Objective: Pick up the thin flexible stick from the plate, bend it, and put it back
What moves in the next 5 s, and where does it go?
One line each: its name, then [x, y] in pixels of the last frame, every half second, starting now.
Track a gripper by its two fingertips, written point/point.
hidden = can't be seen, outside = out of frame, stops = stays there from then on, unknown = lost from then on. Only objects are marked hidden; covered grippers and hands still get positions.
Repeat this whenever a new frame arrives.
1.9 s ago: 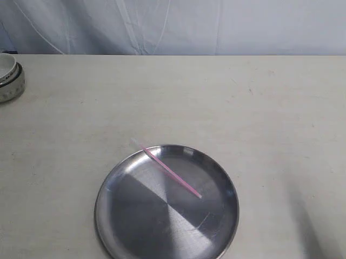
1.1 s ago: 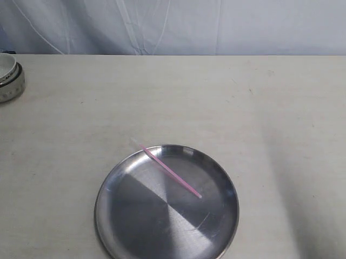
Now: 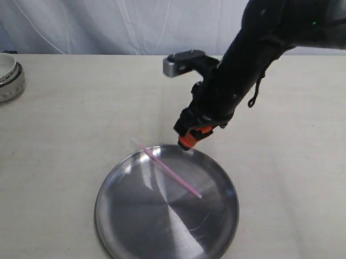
thin pink flexible stick: [167, 168] [167, 168] [167, 168] [166, 168] [165, 165] [147, 129] [128, 134] [109, 139] [97, 149] [89, 151] [88, 156]
robot's left gripper: outside outside outside outside outside outside outside [5, 126]/[2, 102] [18, 134]/[21, 110] [34, 133]/[38, 111] [38, 129]/[44, 108]
robot's right gripper: [181, 148]/[195, 137] [183, 182]/[194, 165] [181, 194]/[192, 178] [182, 198]/[192, 181] [187, 189]/[189, 187] [170, 149]/[172, 147] [165, 142]/[166, 140] [132, 181]/[134, 178] [127, 186]/[129, 183] [120, 189]/[122, 187] [120, 192]/[122, 190]

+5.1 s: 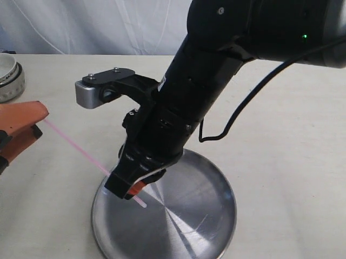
thin pink flexible stick: [88, 157] [85, 163] [85, 165] [84, 162] [71, 146] [80, 120] [106, 91] [128, 68] [127, 66] [132, 67] [140, 71]
robot's left gripper: [38, 129]/[44, 108] [40, 130]/[45, 109] [52, 137]/[57, 119] [55, 124]/[55, 122] [47, 108]/[48, 107] [48, 77]/[48, 75] [112, 49]/[114, 47] [104, 28]/[105, 26] [103, 28]/[104, 26] [108, 28]/[109, 26] [119, 42]/[120, 40]
robot's right gripper: [121, 193]/[122, 191] [116, 198]/[118, 196] [116, 198]/[118, 196] [116, 198]/[118, 196] [105, 210]/[124, 184] [139, 140]/[159, 111] [148, 132]/[172, 106] [131, 103]/[160, 81] [136, 106]/[163, 85] [141, 109]/[159, 97] [156, 107]/[158, 106]

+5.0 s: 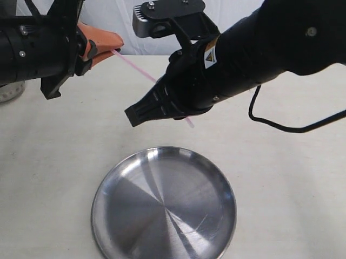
thin pink flexible stick: [140, 71] [143, 65] [143, 57] [141, 56] [139, 56] [140, 56] [139, 57] [133, 52] [136, 47] [139, 50] [146, 48]
robot's left gripper: [119, 42]/[120, 40] [122, 48]/[124, 46] [122, 52]/[123, 50] [124, 55]/[125, 53] [126, 57]/[127, 55] [135, 62]/[136, 61] [131, 61]/[132, 60] [122, 56]/[123, 54] [125, 52]/[126, 50] [131, 56]/[132, 55] [136, 67]/[143, 55]
robot's right gripper: [156, 107]/[158, 106] [160, 96]/[162, 96] [156, 77]/[157, 77] [148, 62]/[150, 62] [141, 59]/[143, 59] [151, 52]/[152, 53] [153, 55]/[154, 56] [145, 50]/[146, 51] [149, 45]/[150, 46] [150, 46]/[151, 47] [153, 51]/[154, 52]

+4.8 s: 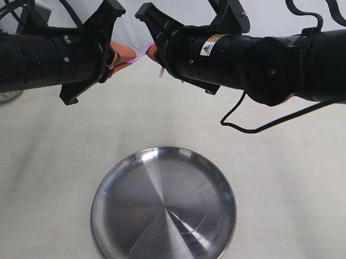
thin pink flexible stick: [142, 53] [152, 39] [165, 58] [178, 77] [189, 141] [182, 167] [175, 193] [171, 209] stops
robot's left gripper: [135, 58]/[136, 56] [131, 75]/[148, 48] [99, 47]/[117, 18] [58, 28]/outside [57, 28]/[76, 1] [61, 30]/[82, 5] [43, 46]/[43, 46] [29, 86]/[30, 86] stops
robot's right gripper: [151, 50]/[152, 51] [156, 48]/[157, 49] [164, 78]/[166, 79] [178, 101]/[179, 102] [179, 159]/[183, 159] [162, 160]/[181, 160] [267, 87]/[267, 87] [280, 107]/[280, 107] outside outside outside

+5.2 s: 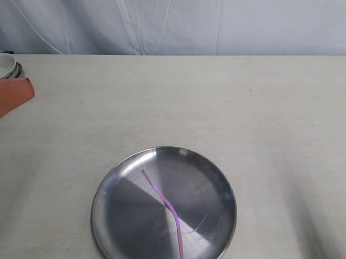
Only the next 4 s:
robot's left gripper: [29, 87]/[29, 87] [29, 87]/[29, 87] [29, 87]/[29, 87] outside outside outside stops

